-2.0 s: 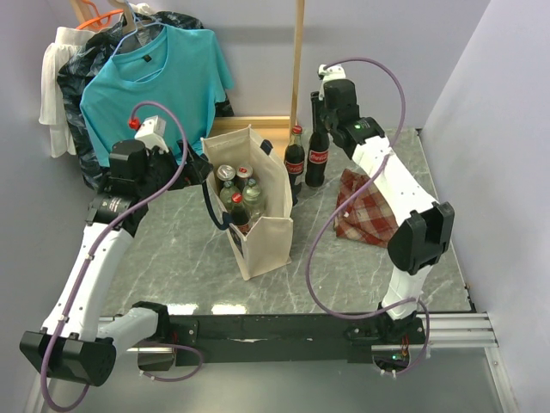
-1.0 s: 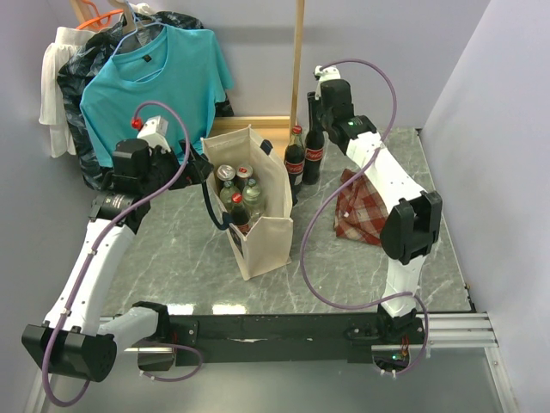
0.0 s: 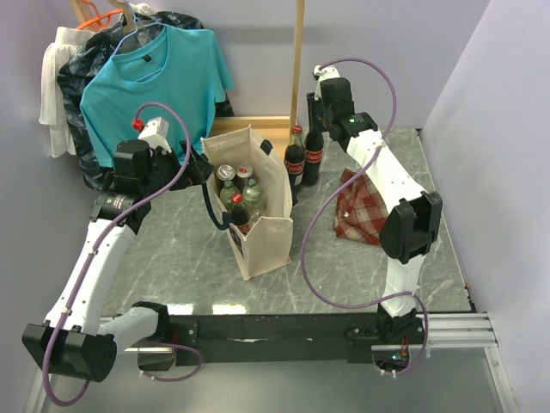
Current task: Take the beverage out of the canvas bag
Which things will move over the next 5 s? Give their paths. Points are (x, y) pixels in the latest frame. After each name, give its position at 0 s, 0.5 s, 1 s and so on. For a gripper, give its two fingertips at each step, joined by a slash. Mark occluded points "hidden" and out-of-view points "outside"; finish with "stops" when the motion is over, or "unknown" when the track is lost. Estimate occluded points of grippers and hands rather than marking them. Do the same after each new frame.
robot's left gripper: (187, 171)/(213, 167) (189, 172)/(215, 168) (189, 172)/(215, 168) (189, 172)/(215, 168) (186, 171)/(212, 167) (183, 179)/(209, 175) (177, 185)/(204, 181) (177, 192)/(203, 189) (179, 185)/(206, 183) (185, 200)/(208, 195) (179, 214)/(201, 209)
robot's right gripper: (311, 121)/(320, 119) (310, 120)/(319, 119) (309, 118)/(320, 117) (307, 110)/(321, 108) (311, 105)/(329, 104) (316, 109)/(347, 108) (316, 128)/(348, 126) (310, 153)/(343, 145) (306, 158)/(340, 157) (312, 184)/(339, 184) (273, 198)/(303, 190)

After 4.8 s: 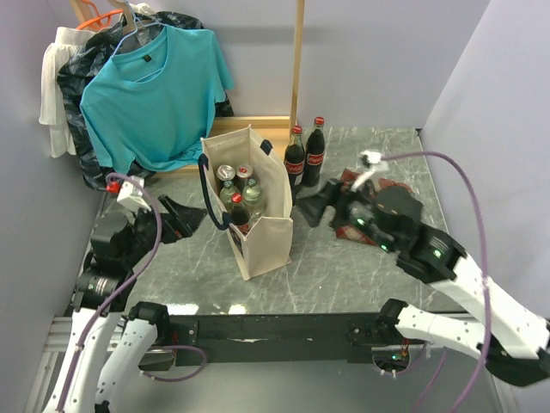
robot's left gripper: (184, 214)/(205, 209) (176, 214)/(198, 207) (180, 209)/(202, 202) (173, 210)/(197, 203) (167, 213)/(193, 208) (178, 213)/(204, 210) (180, 205)/(204, 205) (178, 203)/(201, 203) (176, 204)/(198, 203) stops
robot's right gripper: (294, 200)/(320, 196) (271, 183)/(304, 172) (258, 181)/(289, 167) (247, 191)/(276, 174) (233, 198)/(260, 179) (230, 200)/(257, 181) (229, 200)/(256, 181) (227, 203)/(252, 184) (229, 203)/(250, 187) (228, 205)/(245, 192) (227, 203)/(240, 193)

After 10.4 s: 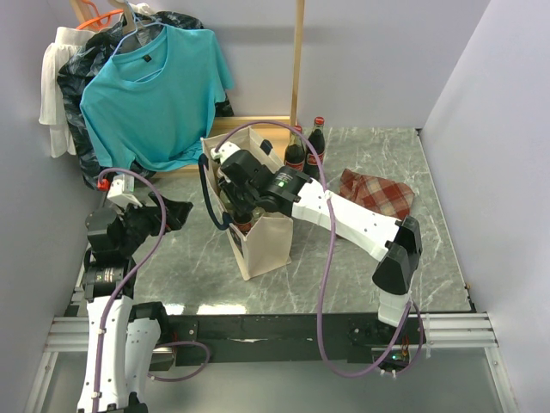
glass cola bottle: (244, 223) (246, 217) (252, 206) (256, 205) (261, 204) (262, 198) (264, 193) (267, 188) (270, 183) (274, 176) (285, 169)
robot's right gripper: (236, 203)/(244, 197) (239, 199)/(247, 193) (245, 187)/(254, 181) (255, 191)/(264, 186) (254, 187)/(263, 182) (255, 179)/(264, 173) (258, 172)/(268, 166) (259, 167)/(269, 161) (261, 160)/(272, 155) (269, 149)/(280, 144) (279, 139)/(291, 134)

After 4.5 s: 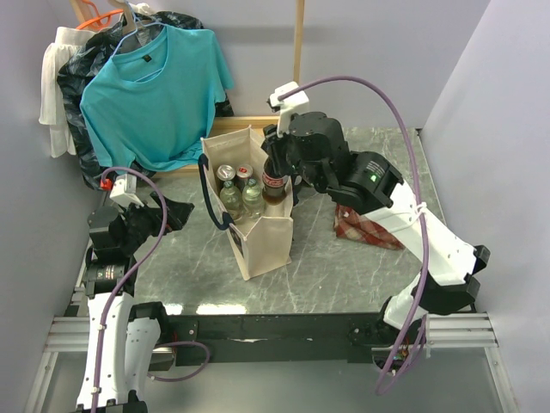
glass cola bottle: (274, 176) (286, 169) (298, 162) (321, 161) (334, 167) (330, 168) (328, 163) (334, 159) stops
robot's right gripper: (270, 149)/(281, 143) (279, 139)/(291, 134) (291, 122)/(304, 117) (312, 120)/(325, 116) (338, 138)/(349, 136) (333, 135)/(344, 134) (330, 136)/(341, 136) (338, 129)/(348, 130) stops

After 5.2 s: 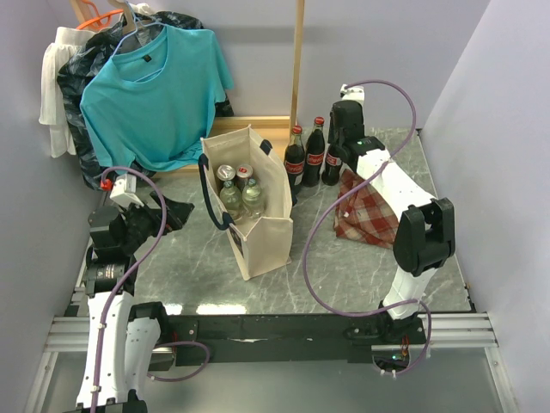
robot's left gripper: (169, 210)/(191, 204) (170, 211)/(191, 205) (170, 211)/(191, 205) (170, 211)/(191, 205) (169, 210)/(191, 205) (169, 210)/(191, 205) (169, 210)/(191, 205) (170, 210)/(191, 205) (169, 210)/(191, 205) (169, 211)/(191, 205) (155, 190)/(182, 188)
robot's right gripper: (337, 132)/(346, 132) (336, 132)/(345, 132) (334, 132)/(343, 133) (334, 133)/(343, 134) (333, 132)/(344, 133) (336, 128)/(349, 130) (343, 92)/(362, 94) (332, 97)/(354, 95) (307, 106)/(338, 97) (310, 119)/(340, 107) (307, 127)/(335, 113)

